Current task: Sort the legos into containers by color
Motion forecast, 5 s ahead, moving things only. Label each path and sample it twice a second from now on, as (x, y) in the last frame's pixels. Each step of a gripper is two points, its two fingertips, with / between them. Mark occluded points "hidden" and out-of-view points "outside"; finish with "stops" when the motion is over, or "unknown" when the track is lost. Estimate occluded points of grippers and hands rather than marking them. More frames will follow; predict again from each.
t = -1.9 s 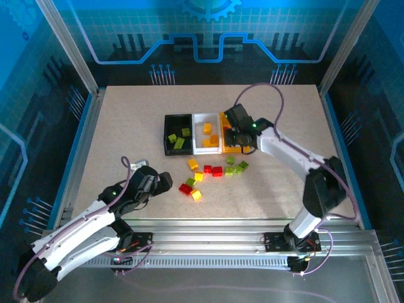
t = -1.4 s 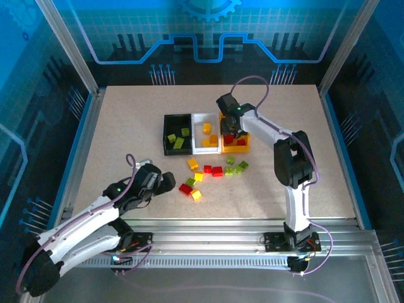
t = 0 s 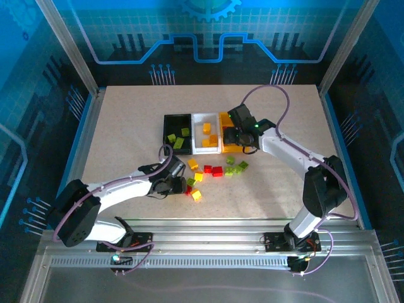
long red lego brick: (186, 189) (175, 191) hidden hidden hidden hidden (235, 136) stops
robot's left gripper: (171, 188)/(182, 187) (158, 189)/(172, 188) (162, 191)/(182, 191) (166, 190)/(176, 190) (184, 164)/(194, 163) (223, 130)/(233, 130) (230, 124)/(247, 124) (215, 128)/(236, 127) (155, 168)/(177, 163) (142, 178)/(164, 170) (144, 178)/(166, 171)
robot's right gripper: (229, 137)/(245, 138) (230, 137)/(247, 138) (232, 140)/(248, 141) (232, 138)/(249, 140) (243, 140)/(259, 144) (254, 151)/(271, 155) (255, 156)/(272, 161) (238, 163)/(254, 165) (193, 193)/(208, 185) (194, 193)/(202, 189) (202, 167)/(208, 164)

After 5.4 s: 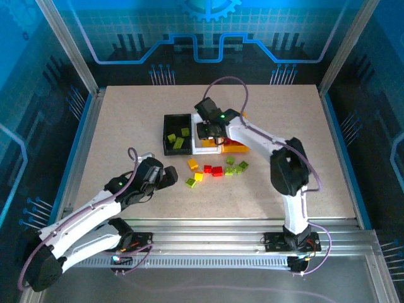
green lego brick: (191, 182) hidden hidden hidden hidden hidden hidden (179, 131) stops
robot's left gripper: (151, 180)/(172, 173) (161, 180)/(181, 176) (179, 183)/(196, 186) (184, 181)/(192, 183) (176, 172)/(183, 172) (170, 135)/(176, 132) (170, 131)/(182, 126) (173, 127)/(192, 117) (153, 166)/(171, 156) (141, 179)/(159, 169) (141, 179)/(159, 169)
robot's right gripper: (203, 133)/(210, 132) (198, 130)/(213, 128) (208, 135)/(224, 134) (212, 135)/(228, 135) (218, 138)/(234, 139) (225, 148)/(241, 148) (226, 156)/(243, 156) (222, 160)/(237, 159) (185, 168)/(200, 162) (185, 165)/(198, 161) (188, 162)/(194, 160)

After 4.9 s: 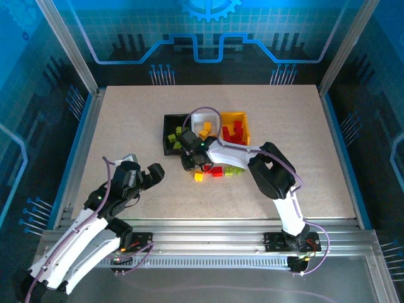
small yellow lego brick: (198, 177) (198, 177) (198, 177) hidden hidden hidden hidden hidden hidden hidden (211, 136)
green lego brick: (243, 166) (243, 166) (243, 166) (243, 166) (243, 166) (243, 166) hidden hidden hidden hidden (253, 172)
robot's left gripper: (141, 179)/(159, 169) (146, 180)/(164, 171) (162, 181)/(181, 176) (187, 179)/(203, 181) (192, 175)/(198, 176) (200, 139)/(207, 138) (202, 132)/(214, 131) (199, 137)/(221, 135) (180, 166)/(201, 163) (176, 169)/(196, 165) (164, 176)/(185, 172)
robot's right gripper: (188, 164)/(193, 162) (202, 130)/(209, 129) (199, 126)/(214, 124) (214, 135)/(230, 135) (219, 133)/(235, 134) (227, 145)/(243, 146) (239, 168)/(255, 169) (239, 166)/(255, 169) (238, 159)/(250, 163) (244, 167)/(252, 170) (246, 159)/(252, 160)

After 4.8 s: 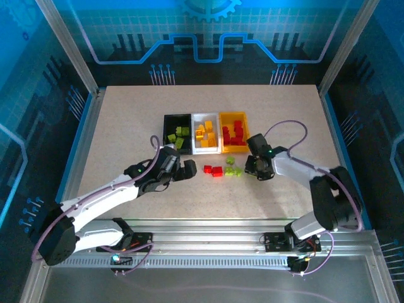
green lego brick: (253, 172) hidden hidden hidden hidden (185, 137) stops
green lego brick: (237, 172) (237, 172) (237, 172) (237, 172) (237, 172) (238, 172) (241, 174) hidden hidden hidden (179, 139)
robot's left gripper: (171, 171)/(192, 167) (154, 185)/(176, 179) (151, 188)/(172, 181) (151, 187)/(172, 180) (153, 186)/(174, 179) (154, 187)/(174, 180) (154, 187)/(174, 180) (154, 187)/(174, 180) (151, 187)/(172, 180) (152, 188)/(172, 181) (187, 167)/(203, 165)
robot's right gripper: (250, 169)/(256, 171) (200, 142)/(207, 141) (169, 136)/(182, 134) (193, 145)/(209, 142) (232, 168)/(248, 169) (232, 169)/(242, 169) (236, 168)/(241, 168) (218, 154)/(223, 154) (174, 130)/(179, 130) (172, 128)/(186, 127) (217, 141)/(231, 142)

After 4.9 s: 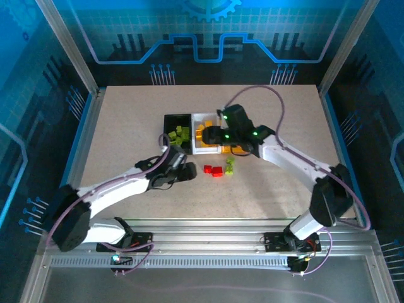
small red lego brick: (208, 169) hidden (196, 172) hidden hidden hidden hidden hidden hidden (232, 131) (232, 131)
robot's left gripper: (176, 174)/(192, 171) (197, 166)/(210, 166) (183, 173)/(194, 173) (187, 170)/(201, 171) (191, 169)/(198, 170) (223, 129)/(230, 130) (229, 128)/(241, 129) (217, 141)/(238, 141) (204, 169)/(221, 170) (207, 167)/(223, 168) (210, 169)/(220, 169)
robot's right gripper: (204, 135)/(218, 136) (235, 142)/(248, 145) (235, 142)/(249, 145) (236, 143)/(249, 146) (237, 144)/(251, 147) (248, 148)/(261, 152) (250, 150)/(264, 154) (251, 151)/(265, 155) stops

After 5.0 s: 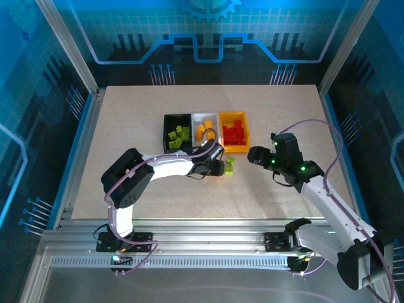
green lego brick: (229, 171) (229, 171) (229, 171) (229, 171) hidden hidden hidden (176, 139) hidden hidden (176, 139)
robot's left gripper: (211, 169)/(220, 169) (216, 157)/(223, 158) (229, 127)/(238, 127) (216, 140)/(234, 140) (218, 172)/(233, 176) (225, 167)/(232, 170) (197, 148)/(205, 148) (171, 132)/(185, 129) (175, 129)/(196, 123) (167, 172)/(188, 169) (160, 182)/(180, 176)
robot's right gripper: (251, 153)/(266, 158) (252, 153)/(267, 159) (255, 154)/(269, 160) (256, 155)/(270, 160) (255, 154)/(269, 160) (256, 153)/(271, 159) (255, 155)/(269, 161) (255, 156)/(269, 162) (241, 163)/(256, 167) (226, 159)/(241, 161) (226, 157)/(238, 159)

